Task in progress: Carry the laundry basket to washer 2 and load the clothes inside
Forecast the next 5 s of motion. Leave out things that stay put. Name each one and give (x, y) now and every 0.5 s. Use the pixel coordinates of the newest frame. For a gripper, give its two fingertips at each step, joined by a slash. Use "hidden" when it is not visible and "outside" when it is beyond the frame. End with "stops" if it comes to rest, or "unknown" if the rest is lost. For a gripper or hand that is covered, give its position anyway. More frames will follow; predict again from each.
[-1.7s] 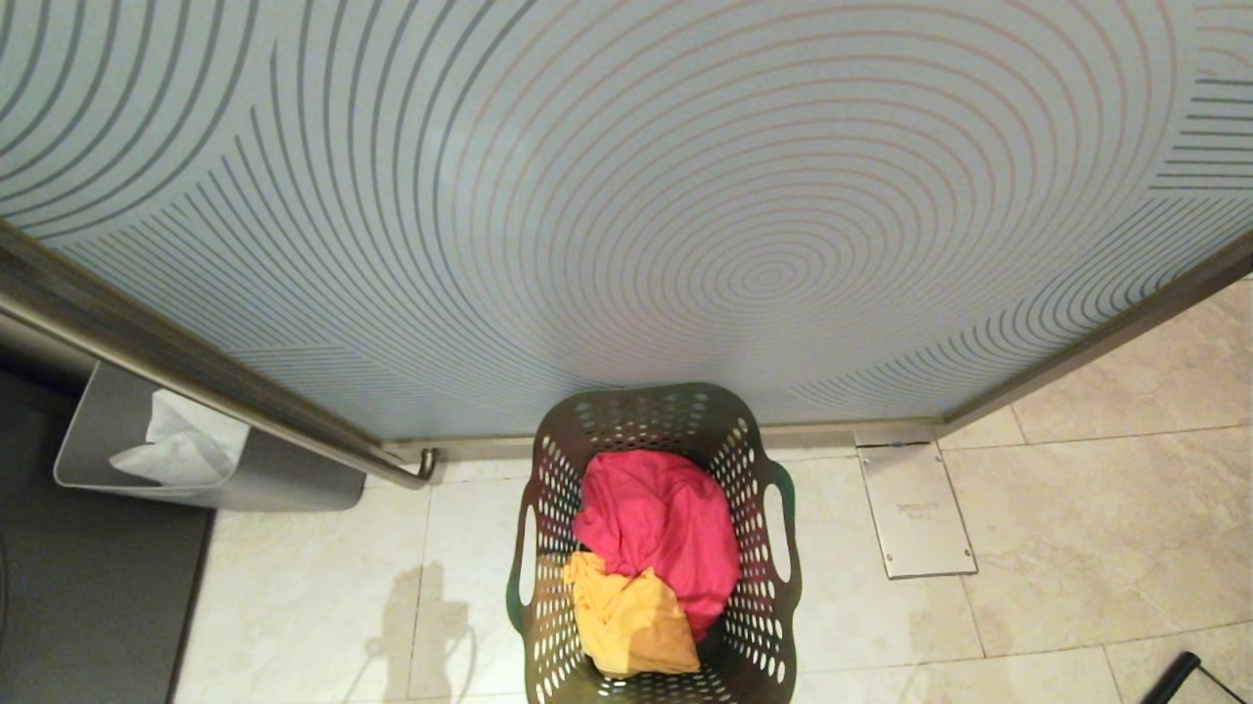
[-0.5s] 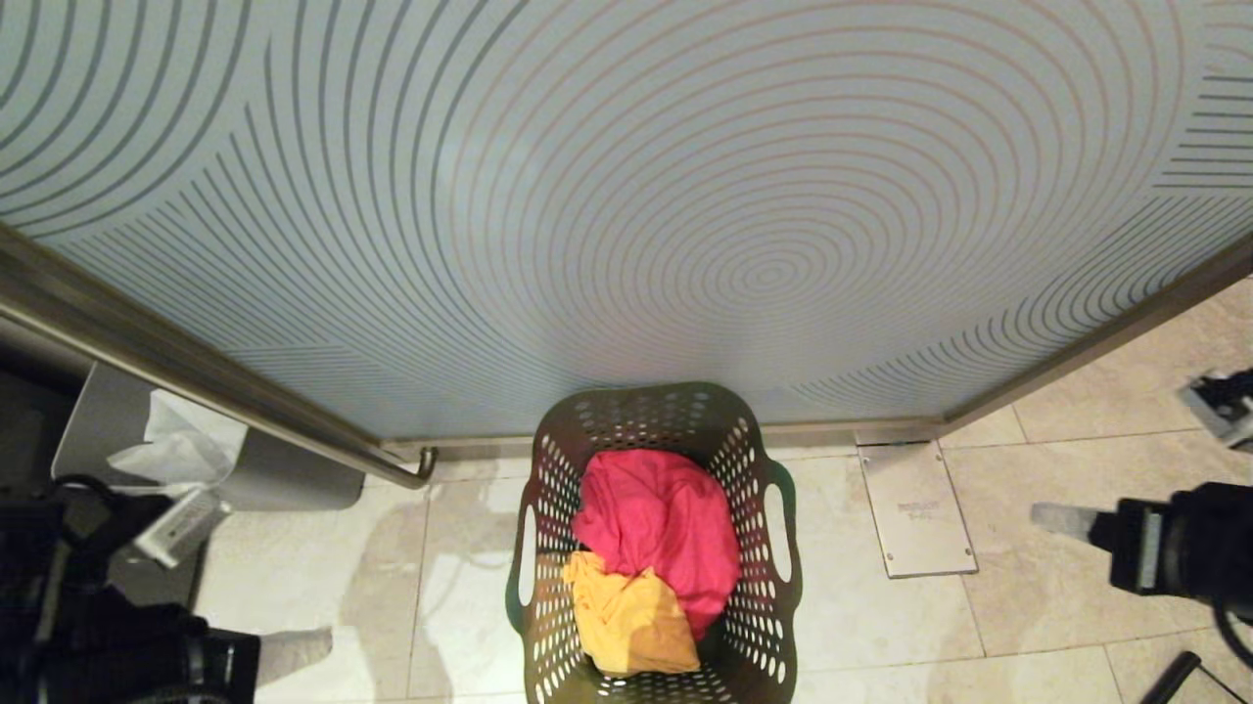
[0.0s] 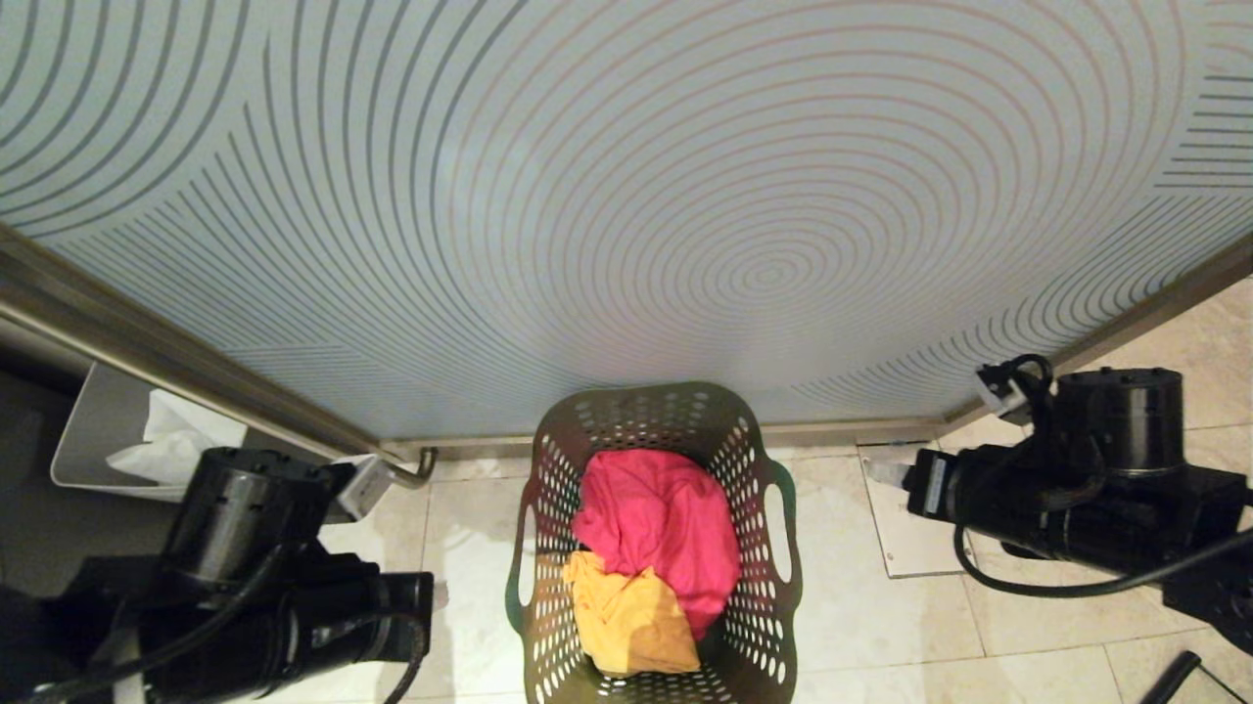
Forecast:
robot's left gripper: (443, 595)/(446, 595) (450, 584)/(489, 586) (460, 588)/(538, 591) (467, 592)/(554, 596) (474, 594)/(560, 598) (494, 565)/(577, 567) (476, 541)/(562, 549) (481, 538)/(562, 545) (477, 526)/(555, 532) (491, 552)/(565, 552) (505, 567)/(576, 564)
robot's right gripper: (876, 466)/(878, 466) (769, 458)/(802, 470) (735, 466)/(787, 491) (739, 501)/(806, 533) (762, 548)/(841, 579) (742, 557)/(817, 583) (731, 552)/(804, 578) (718, 530)/(787, 555) (707, 513)/(773, 538) (697, 506)/(759, 530) (685, 510)/(745, 531)

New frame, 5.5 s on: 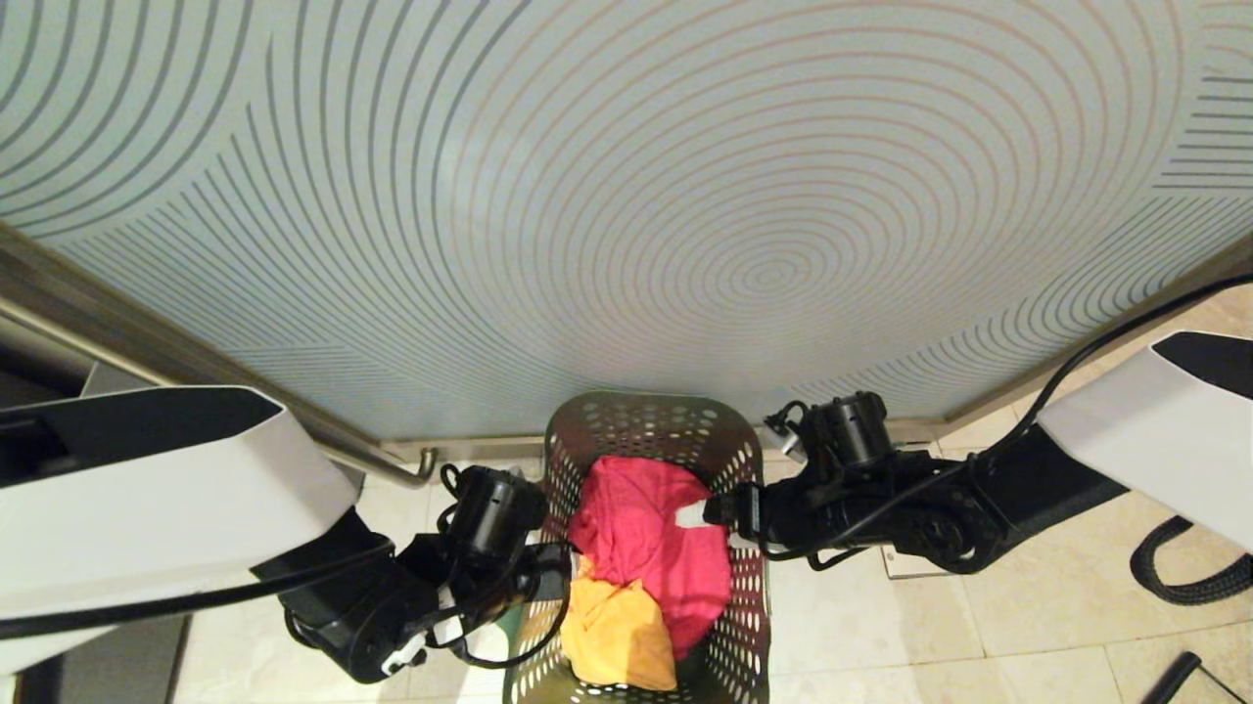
robot's left gripper: (512, 567)/(580, 564) (541, 563)/(553, 562) (543, 564)/(556, 563) (547, 570)/(559, 570) (551, 577)/(563, 577) (547, 577)/(560, 577) stops
robot's right gripper: (679, 514)/(737, 534) (695, 526)/(719, 534) (703, 531)/(711, 534) (702, 534)/(710, 536) (702, 535)/(709, 537) (690, 530)/(697, 532) (679, 520)/(687, 522) (671, 504)/(680, 506) (665, 502)/(673, 503) (664, 503)/(673, 505) (656, 508)/(664, 509)

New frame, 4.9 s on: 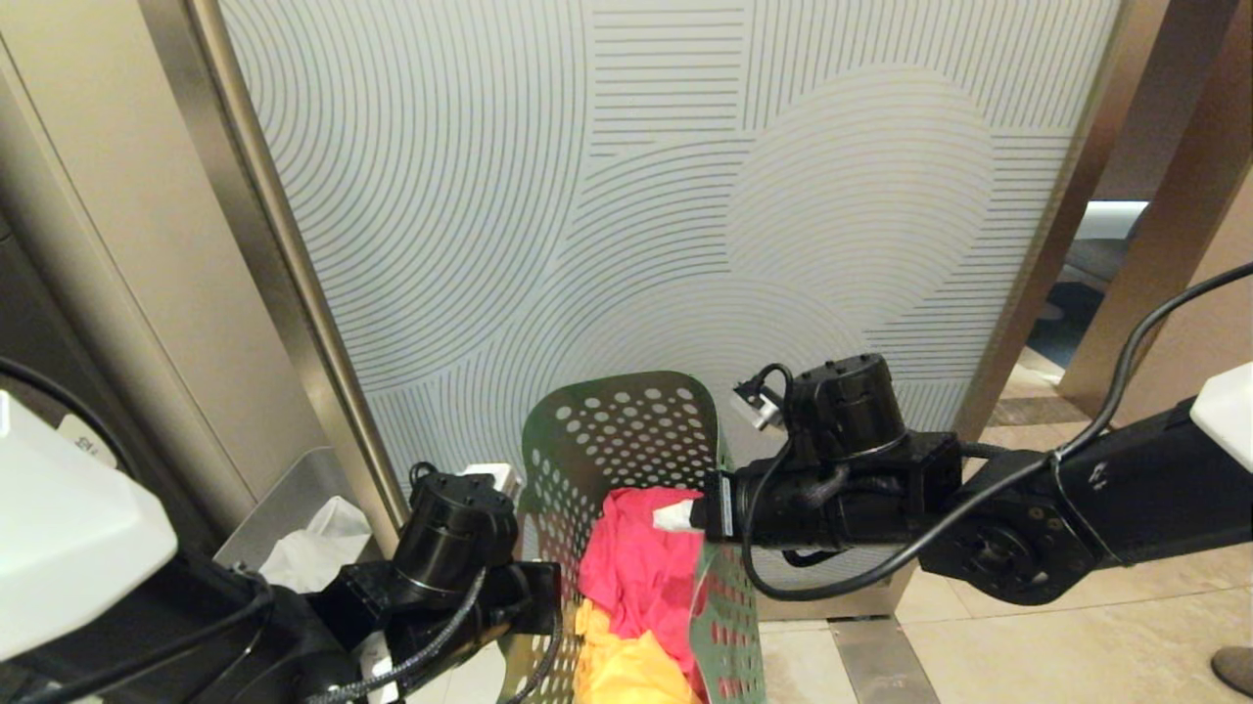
green perforated laundry basket with clothes: (632, 561) (642, 563) (634, 561) (634, 567) (634, 564) (633, 566) (632, 567) (631, 570) (631, 568) (642, 580) (661, 572)

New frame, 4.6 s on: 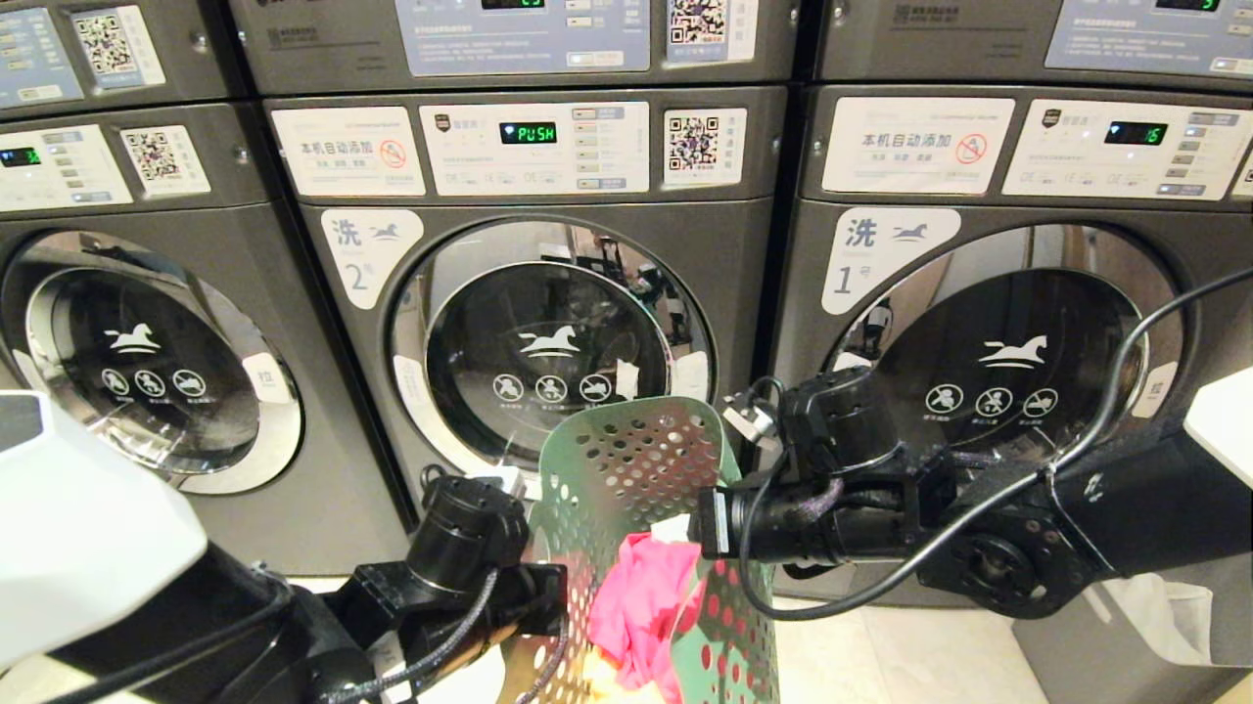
green perforated laundry basket with clothes: (646, 585) (665, 569) (704, 563) (744, 571) (761, 581) (769, 580) (773, 579) (779, 570) (794, 562) (814, 560) (821, 556)
robot's left gripper: (543, 574)/(556, 575) (559, 556)/(572, 557) (631, 535)/(643, 537) (688, 563)/(700, 566) (704, 574)/(717, 577) (711, 582)/(723, 586) (719, 581)/(732, 585) (730, 580)/(740, 583) (758, 570)/(765, 573) (790, 558)/(797, 560) (799, 563)/(806, 565)
robot's right gripper: (659, 519)/(668, 520) (686, 508)/(695, 510) (739, 510)/(748, 513) (759, 508)/(767, 511) (773, 525)/(780, 528) (779, 527)/(787, 530) (785, 529)/(792, 532) (792, 530)/(799, 533) (819, 531)/(827, 535) (851, 530)/(858, 534) (858, 526)/(865, 530)

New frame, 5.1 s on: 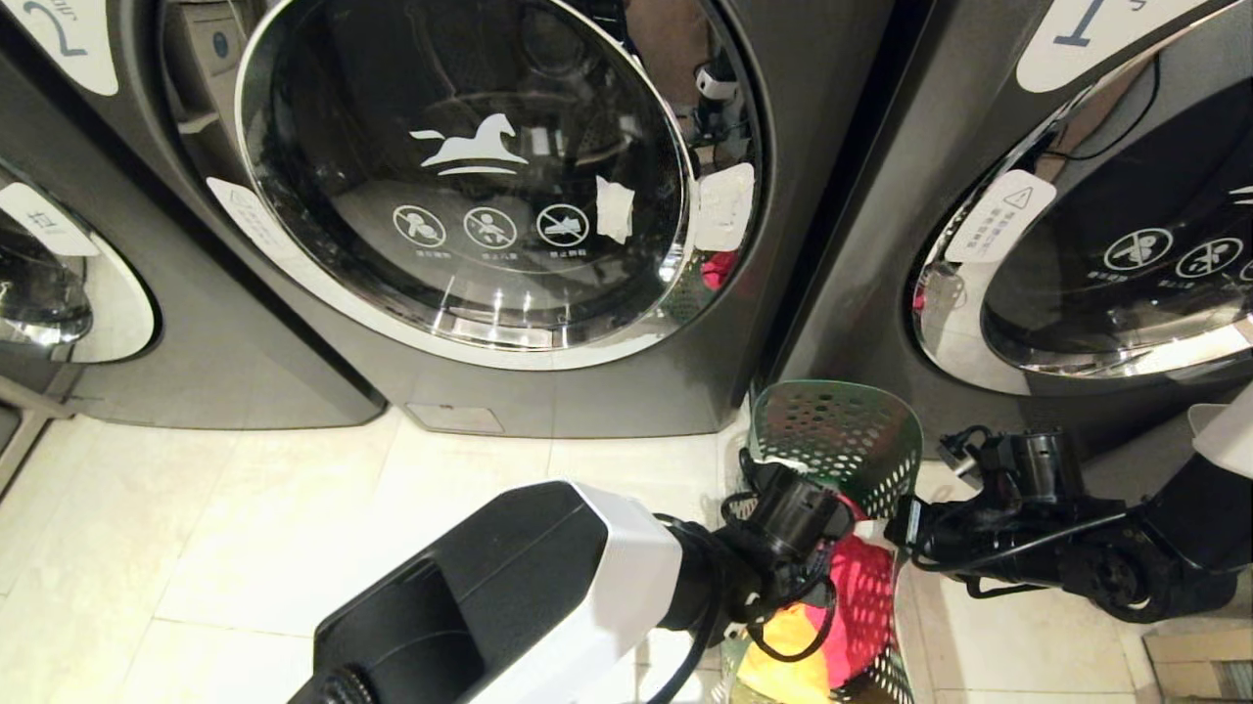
green perforated laundry basket with clothes: (822, 555) (824, 563) (824, 563) (826, 563) (839, 559) (852, 555) (867, 551) (895, 553) (905, 557) (894, 557) (888, 558)
robot's left gripper: (800, 563)/(807, 566) (804, 570)/(811, 572) (802, 569)/(810, 572) (775, 557)/(824, 573) (708, 510)/(780, 529) (683, 492)/(759, 509) (687, 478)/(766, 493) stops
robot's right gripper: (858, 525)/(865, 529) (859, 523)/(866, 527) (858, 524)/(865, 528) (862, 523)/(869, 527) (889, 527)/(894, 530) (933, 524)/(937, 527) (963, 514)/(968, 517) (1002, 551)/(1007, 552) (997, 546)/(1002, 547) (960, 534)/(964, 535) (956, 533)/(961, 534)

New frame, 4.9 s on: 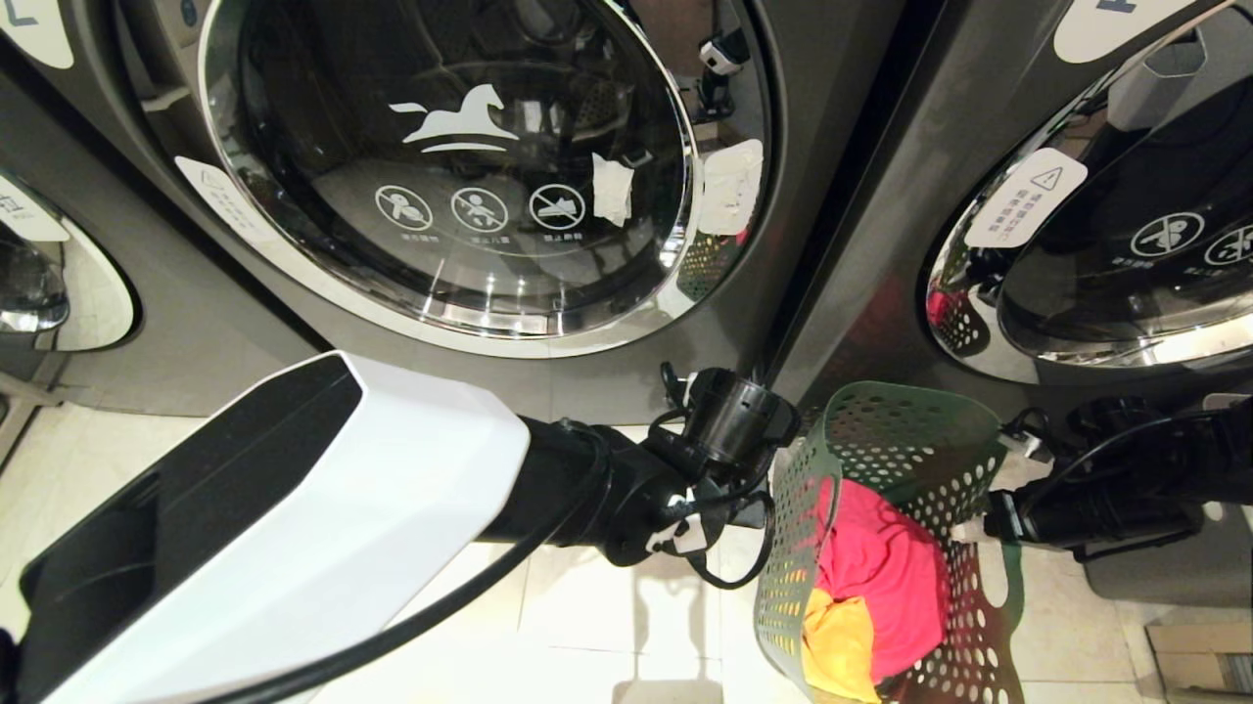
robot's left gripper: (687, 478)/(767, 492) (689, 479)/(771, 492) (692, 480)/(775, 493) (688, 480)/(771, 493) (630, 491)/(721, 501) (528, 476)/(577, 476) (311, 455)/(315, 454) (28, 664)/(34, 662) outside outside outside
robot's right gripper: (954, 530)/(958, 531) (972, 554)/(976, 555) (978, 560)/(984, 561) (964, 551)/(1005, 559) (1013, 584)/(1083, 595) (1083, 606)/(1133, 612) (1195, 573)/(1199, 573) outside outside outside outside

